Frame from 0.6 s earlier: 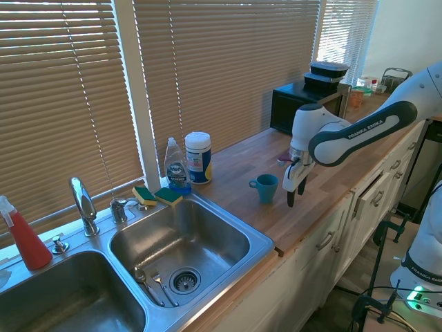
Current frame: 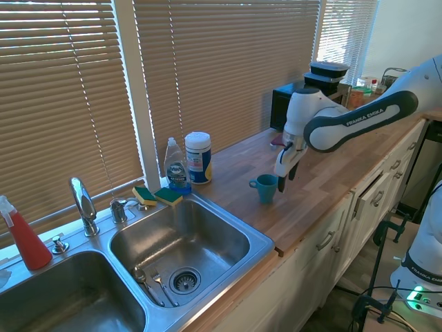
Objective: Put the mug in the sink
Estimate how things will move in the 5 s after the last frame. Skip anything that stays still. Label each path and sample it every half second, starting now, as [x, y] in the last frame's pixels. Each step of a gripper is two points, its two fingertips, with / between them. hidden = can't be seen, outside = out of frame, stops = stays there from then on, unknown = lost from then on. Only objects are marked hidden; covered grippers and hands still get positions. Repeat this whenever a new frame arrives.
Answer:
teal mug: [265, 188] [265, 188] [265, 188] [265, 188] [266, 190] [265, 189] [252, 183] [219, 194] [200, 219] [197, 236] [197, 247]
robot gripper: [281, 192]/[291, 180] [272, 197]/[282, 185] [262, 202]/[274, 190] [258, 205]/[268, 194] [260, 203]/[266, 196] [260, 199]/[263, 195] [247, 192]/[250, 189] [213, 205]/[217, 202] [194, 231]/[198, 227] [192, 247]/[196, 243] [193, 257]/[196, 254]

